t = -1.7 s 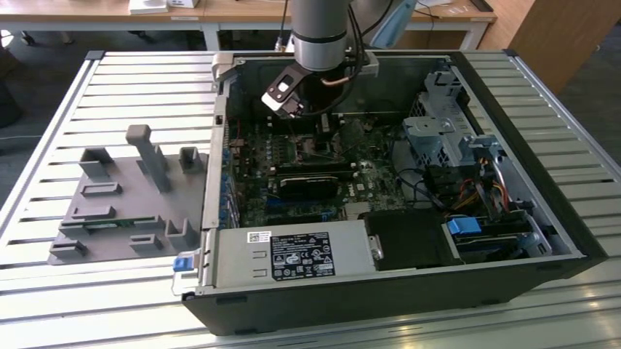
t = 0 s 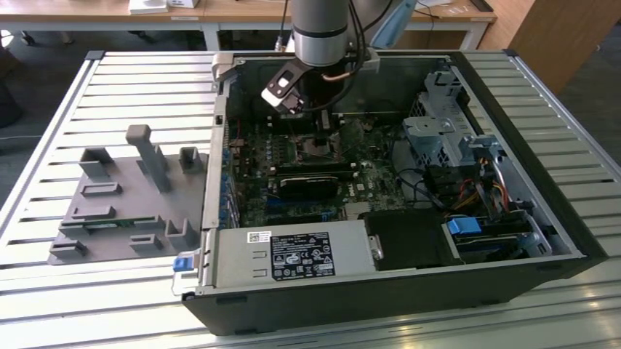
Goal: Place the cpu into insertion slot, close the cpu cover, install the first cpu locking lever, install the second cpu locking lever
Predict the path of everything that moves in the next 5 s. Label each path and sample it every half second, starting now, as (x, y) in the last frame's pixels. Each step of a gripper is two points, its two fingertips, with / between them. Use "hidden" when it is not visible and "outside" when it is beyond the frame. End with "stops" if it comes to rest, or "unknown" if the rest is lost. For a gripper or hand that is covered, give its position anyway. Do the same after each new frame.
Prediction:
gripper: (320, 150)/(320, 150) (320, 149)/(320, 149) (320, 149)/(320, 149) (320, 148)/(320, 148) (320, 147)/(320, 146) (321, 144)/(321, 144) (321, 141)/(321, 141) (321, 137)/(321, 137) (322, 131)/(322, 130) stops

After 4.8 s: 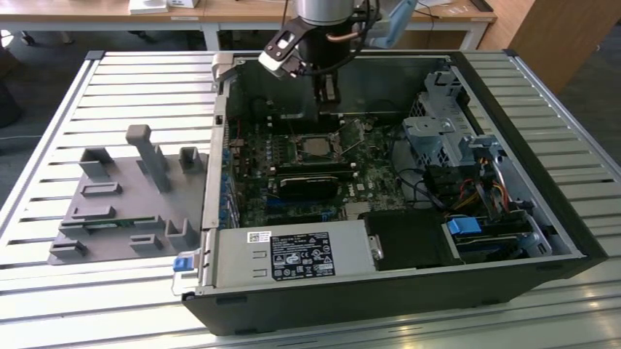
gripper: (323, 128)/(323, 128) (324, 131)/(323, 131) (327, 130)/(327, 130) (328, 127)/(328, 127) (334, 127)/(333, 127) (337, 128)/(337, 128) (341, 129)/(341, 129) (342, 129)/(342, 129) (345, 129)/(345, 129) (349, 129)/(349, 129) (351, 129)/(351, 129)

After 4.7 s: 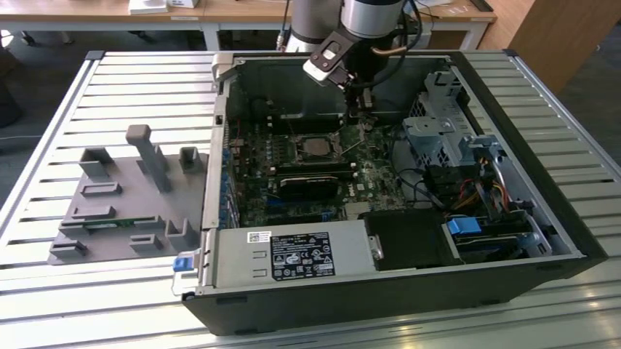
gripper: (350, 129)/(350, 129) (352, 130)/(352, 129) (354, 130)/(354, 130) (356, 131)/(356, 130) (358, 131)/(358, 131) (361, 132)/(361, 132) (362, 131)/(362, 131) (363, 131)/(363, 131) (365, 131)/(365, 131) stops

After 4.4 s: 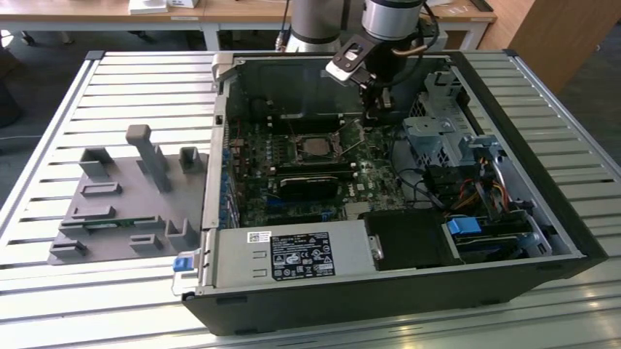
metal CPU socket cover: (350, 136) (350, 136) (350, 136) (350, 136) (350, 136) (350, 136) (349, 135) (346, 133) (343, 132) (340, 132) (337, 131)
gripper: (367, 131)/(367, 131) (369, 131)/(369, 131) (372, 131)/(372, 130) (373, 131)/(373, 131) (373, 133)/(373, 133) (371, 134)/(371, 134) (367, 134)/(367, 134) (362, 134)/(361, 134) (356, 135)/(356, 135) (349, 135)/(348, 135) (343, 136)/(342, 136)

